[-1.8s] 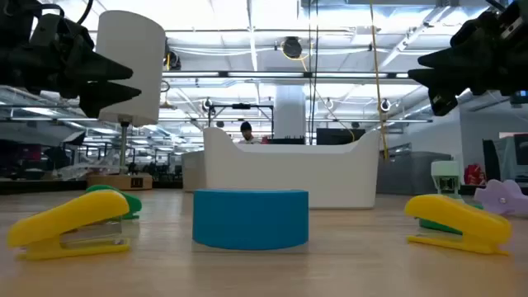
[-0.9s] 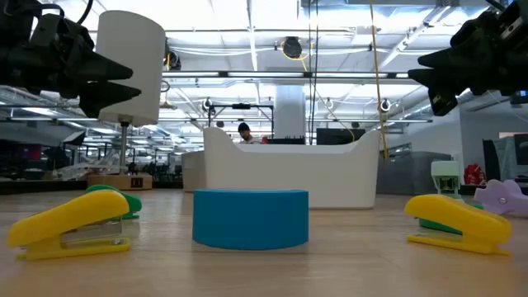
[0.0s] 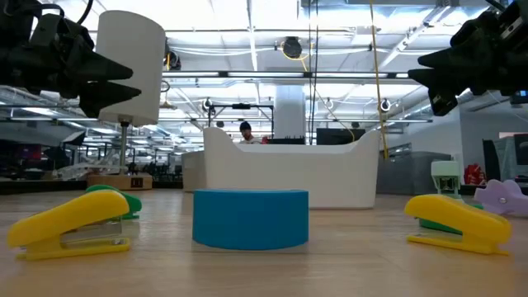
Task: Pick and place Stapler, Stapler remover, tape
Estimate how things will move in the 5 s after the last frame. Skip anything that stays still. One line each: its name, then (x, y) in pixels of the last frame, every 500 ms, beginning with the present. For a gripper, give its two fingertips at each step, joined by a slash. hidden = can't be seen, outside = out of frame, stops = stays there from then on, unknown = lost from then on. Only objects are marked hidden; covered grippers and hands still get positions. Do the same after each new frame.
robot's left gripper: (141, 93)/(135, 75) (141, 93)/(135, 75) (141, 93)/(135, 75) (143, 83)/(136, 62) (143, 75)/(138, 48) (143, 77)/(139, 51) (143, 83)/(139, 57) (141, 91)/(136, 67) (140, 97)/(135, 73) stops
robot's right gripper: (417, 83)/(409, 94) (417, 83)/(409, 94) (417, 79)/(408, 90) (417, 55)/(408, 68) (425, 15)/(414, 31) outside outside/(417, 3) outside (526, 8)/(526, 8) outside outside

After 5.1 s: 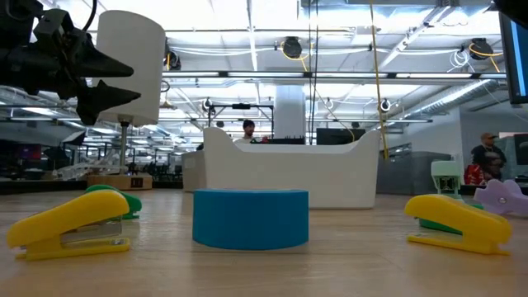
black stapler: hidden hidden hidden hidden hidden hidden hidden (518, 93) (468, 60) (397, 45) (344, 33)
robot's left gripper: (141, 96)/(135, 73) (141, 96)/(135, 73) (141, 96)/(135, 73) (141, 96)/(135, 73) (141, 96)/(135, 73) (141, 93)/(136, 68) (143, 76)/(137, 46) (143, 57)/(136, 27) (142, 46)/(134, 15) (168, 20)/outside outside
robot's right gripper: outside outside outside outside outside outside outside outside (508, 38)/(521, 58) (377, 38)/(384, 57) (328, 38)/(331, 54)

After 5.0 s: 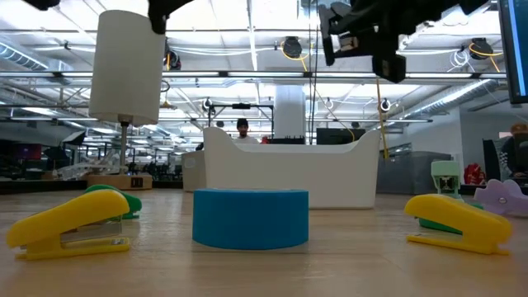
black stapler: (344, 33) (305, 29) (286, 23) (285, 23) (287, 30) (293, 46) (299, 62) (310, 73) (326, 74) (335, 75) (331, 73)
robot's left gripper: outside outside outside outside outside outside outside outside (283, 3)/outside (292, 16)/outside (295, 22)/outside
robot's right gripper: (328, 38)/(331, 54) (297, 41)/(301, 54) (275, 31)/(279, 44) (275, 37)/(279, 49) (277, 41)/(281, 52) (279, 41)/(282, 52) (287, 67)/(291, 77) (334, 100)/(336, 107) (357, 107)/(355, 112) (362, 107)/(358, 113) (352, 101)/(348, 108)

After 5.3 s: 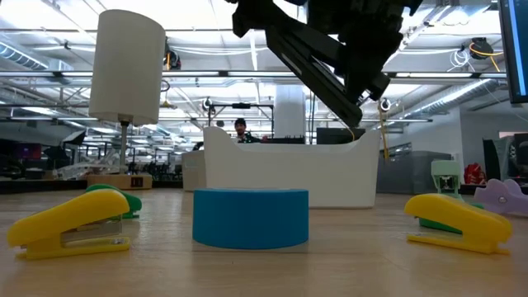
black stapler: (326, 70) (322, 72) (320, 70) (313, 68) (307, 67) (293, 63) (263, 65) (233, 90) (231, 115) (229, 139) (223, 148)
robot's left gripper: (298, 31)/(306, 5) (292, 41)/(299, 16) (287, 51)/(296, 29) (292, 45)/(299, 23) (288, 42)/(291, 28) (279, 39)/(283, 27) (244, 38)/(250, 33) (223, 71)/(231, 73) (226, 104)/(234, 105) (221, 119)/(228, 120) (220, 129)/(227, 131)
robot's right gripper: (346, 99)/(343, 107) (343, 97)/(341, 105) (345, 95)/(343, 103) (335, 87)/(332, 96) (330, 85)/(328, 95) (335, 80)/(332, 100) (377, 88)/(370, 110) (388, 82)/(381, 99) (378, 35)/(375, 51) (380, 17)/(377, 34) (379, 16)/(377, 34)

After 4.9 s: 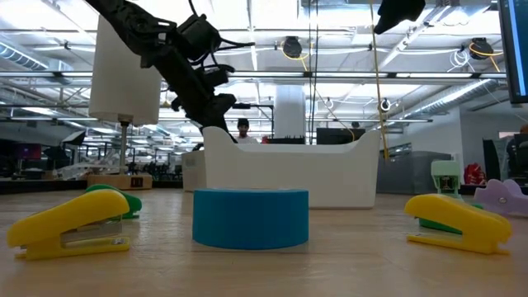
black stapler: (224, 147) (219, 152) (214, 152) (208, 152) (205, 153) (205, 153) (205, 153) (205, 153) (205, 153) (206, 153) (210, 156)
robot's left gripper: (220, 129)/(227, 131) (211, 136)/(218, 139) (206, 136)/(218, 142) (206, 140)/(211, 143) (209, 137)/(213, 140) (209, 121)/(219, 124) (204, 129)/(220, 133) (204, 139)/(219, 143) (198, 153)/(213, 159) (205, 152)/(213, 156) (211, 144)/(218, 147)
robot's right gripper: (380, 17)/(377, 34) (374, 12)/(372, 30) (371, 8)/(369, 27) (371, 8)/(369, 27) (371, 8)/(369, 27) (370, 8)/(368, 27) (369, 6)/(367, 26) (365, 6)/(364, 25) (363, 9)/(363, 28) (361, 13)/(361, 31) (360, 13)/(361, 31)

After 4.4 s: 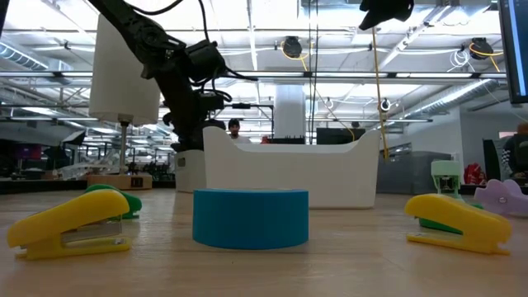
black stapler: (205, 153) (209, 155) (213, 158) (216, 160) hidden hidden hidden hidden hidden hidden hidden
robot's left gripper: (203, 151)/(213, 157) (208, 151)/(214, 154) (217, 135)/(225, 137) (221, 153)/(229, 156) (220, 159)/(229, 163) (231, 95)/(244, 94) (232, 68)/(241, 58) (231, 64)/(242, 48) (230, 59)/(243, 36) stops
robot's right gripper: (361, 12)/(361, 30) (361, 13)/(361, 31) (360, 13)/(361, 31) (360, 13)/(361, 31) (360, 13)/(362, 31) (365, 17)/(366, 35) (407, 48)/(417, 61) (421, 57)/(415, 63) (454, 106)/(427, 107) (456, 154)/(423, 150) (467, 169)/(431, 165)

